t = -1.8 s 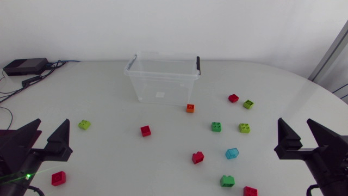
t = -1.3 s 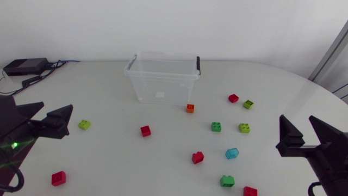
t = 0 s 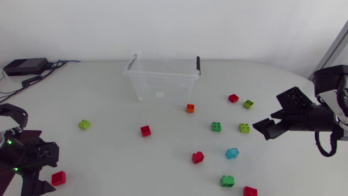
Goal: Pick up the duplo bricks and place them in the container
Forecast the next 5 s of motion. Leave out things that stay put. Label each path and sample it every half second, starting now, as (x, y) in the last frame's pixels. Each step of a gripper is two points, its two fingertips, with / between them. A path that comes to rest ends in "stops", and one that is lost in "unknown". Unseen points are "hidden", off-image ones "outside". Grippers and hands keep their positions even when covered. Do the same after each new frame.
red duplo brick: (59, 178) (59, 178) (68, 162) (111, 93) (138, 63) (162, 91) (173, 91) stops
lime duplo brick: (249, 104) (249, 104) (249, 104) (249, 104) hidden (249, 104) hidden (250, 101) (236, 93) (213, 79) (191, 66)
robot's left gripper: (58, 167)/(55, 193) (64, 176)/(64, 190) (70, 166)/(70, 176) (116, 90)/(119, 96) (138, 57)/(143, 61) (132, 53)/(145, 62) (85, 67)/(101, 78) (82, 106)/(97, 116) (76, 116)/(91, 126) (83, 126)/(90, 130) (85, 128)/(90, 132)
robot's right gripper: (250, 129)/(269, 119) (253, 128)/(272, 119) (252, 125)/(271, 115) (242, 115)/(259, 105) (238, 108)/(253, 101) (241, 107)/(255, 101) (240, 112)/(252, 105) (244, 109)/(248, 107) (247, 87)/(252, 84) (223, 68)/(228, 65) (190, 65)/(195, 61)

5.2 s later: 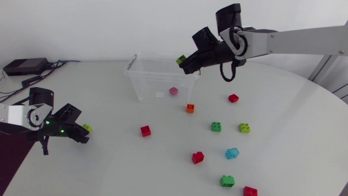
lime duplo brick: (182, 60) (173, 86) (169, 96) stops
lime duplo brick: (86, 129) (104, 84) (127, 57) (146, 56) (148, 78) (149, 87) stops
red duplo brick: (233, 98) (233, 98) (233, 98) (233, 98) (233, 98) (233, 98) (236, 92) (225, 78) (205, 60) (189, 56) (181, 68)
red duplo brick: (146, 131) (146, 131) (146, 131) (146, 131) (146, 131) (146, 131) (146, 131) (146, 131) (146, 131) (144, 127) (143, 106)
robot's left gripper: (85, 130)/(90, 134) (95, 98)/(101, 102) (128, 59)/(134, 62) (141, 56)/(151, 60) (122, 55)/(138, 67) (115, 100)/(126, 119) (128, 118)/(135, 137) (137, 128)/(143, 146) (143, 126)/(149, 142) (144, 132)/(147, 140) (139, 104)/(142, 111)
robot's right gripper: (179, 68)/(184, 64) (188, 61)/(203, 52) (216, 94)/(231, 83) (227, 105)/(241, 94) (226, 99)/(238, 92) (229, 101)/(237, 97) (231, 102)/(235, 100) (227, 79)/(232, 75) (205, 65)/(211, 61) (186, 64)/(191, 60) (177, 64)/(192, 55)

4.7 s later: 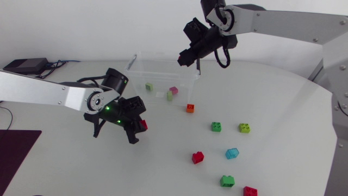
red duplo brick: (183, 58) (179, 75) (175, 92) (175, 96) (175, 96) (175, 96) hidden (174, 97) (174, 97) hidden hidden
red duplo brick: (142, 125) (143, 94) (144, 62) (157, 75) (166, 89) (166, 89) hidden (166, 89) stops
lime duplo brick: (244, 128) (244, 128) (244, 128) (244, 128) (244, 128) (244, 128) (245, 127) (251, 118) (256, 95) (240, 81) (224, 66)
robot's left gripper: (143, 126)/(145, 133) (139, 81)/(143, 87) (143, 59)/(149, 62) (148, 55)/(162, 63) (149, 72)/(163, 87) (173, 113)/(182, 136) (182, 142)/(189, 167) (192, 146)/(200, 170) (195, 151)/(201, 168) (192, 156)/(195, 165) (185, 142)/(189, 151)
robot's right gripper: (179, 66)/(186, 61) (184, 68)/(200, 58) (206, 107)/(222, 94) (231, 125)/(247, 112) (242, 128)/(259, 119) (237, 128)/(253, 124) (238, 131)/(246, 129) (244, 122)/(251, 120) (251, 94)/(259, 92) (243, 84)/(251, 82) (210, 63)/(218, 61)

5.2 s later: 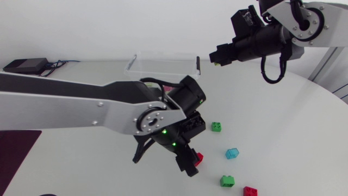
lime duplo brick: (168, 96) (168, 96) (168, 96) (168, 96) (166, 96) (159, 98) stops
lime duplo brick: (218, 60) (228, 58) (239, 55) (208, 57) (183, 66) (179, 95) stops
red duplo brick: (197, 159) hidden hidden hidden (148, 69) (146, 65) (152, 82) (154, 89) stops
green duplo brick: (216, 127) (216, 127) (216, 127) (216, 127) (216, 127) (216, 127) (216, 127) (216, 127) (216, 128) (215, 122) (199, 76)
robot's left gripper: (182, 146)/(191, 163) (189, 152)/(202, 172) (191, 161)/(196, 167) (167, 117)/(172, 122) (142, 71)/(148, 74) (140, 61)/(147, 64) (134, 59)/(149, 64) (125, 82)/(143, 92) (115, 98)/(134, 111) (110, 104)/(129, 118) (101, 104)/(121, 118)
robot's right gripper: (213, 62)/(220, 60) (230, 60)/(238, 58) (231, 56)/(240, 55) (196, 51)/(204, 50) (175, 61)/(188, 57) (185, 69)/(203, 62) (210, 112)/(228, 102) (212, 131)/(223, 117) (213, 138)/(218, 123) (217, 132)/(219, 127) (202, 77)/(206, 71)

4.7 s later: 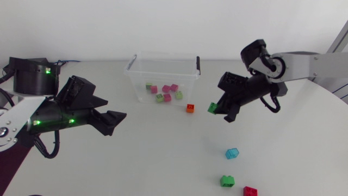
green duplo brick: (213, 108) (190, 54) (177, 84) (183, 88) (186, 92) stops
translucent blue duplo brick: (232, 154) (232, 154) (232, 154) (232, 154) (232, 154) (232, 154) (232, 154) (232, 154) (232, 153) (228, 140) (203, 88)
robot's left gripper: (108, 105)/(127, 119) (93, 105)/(114, 118) (68, 104)/(93, 115) (57, 111)/(84, 120) (46, 114)/(75, 122) (35, 114)/(68, 121) (48, 119)/(79, 128) (39, 124)/(68, 122) stops
robot's right gripper: (215, 116)/(217, 110) (190, 62)/(194, 57) (175, 62)/(185, 53) (194, 63)/(210, 48) (235, 97)/(254, 83) (245, 107)/(268, 92) (236, 148)/(252, 126) (232, 158)/(231, 133) (236, 164)/(229, 144) (236, 156)/(235, 150) (198, 86)/(200, 81)

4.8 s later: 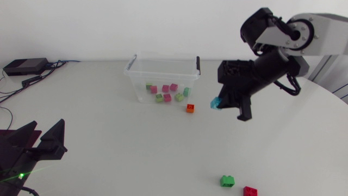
translucent blue duplo brick: (217, 103) (183, 66) (182, 78) (181, 91) stops
orange duplo brick: (190, 108) (190, 108) (190, 108) (190, 108) (190, 108) (192, 107) (194, 105) (196, 103) (185, 80) (175, 74) (175, 93)
robot's right gripper: (217, 110)/(217, 104) (182, 71)/(185, 67) (180, 53)/(193, 43) (207, 76)/(220, 68) (192, 116)/(200, 106) (189, 117)/(195, 106) (188, 117)/(191, 109) (195, 120)/(196, 114) (187, 64)/(192, 59) (170, 65)/(179, 58) (200, 86)/(213, 69)

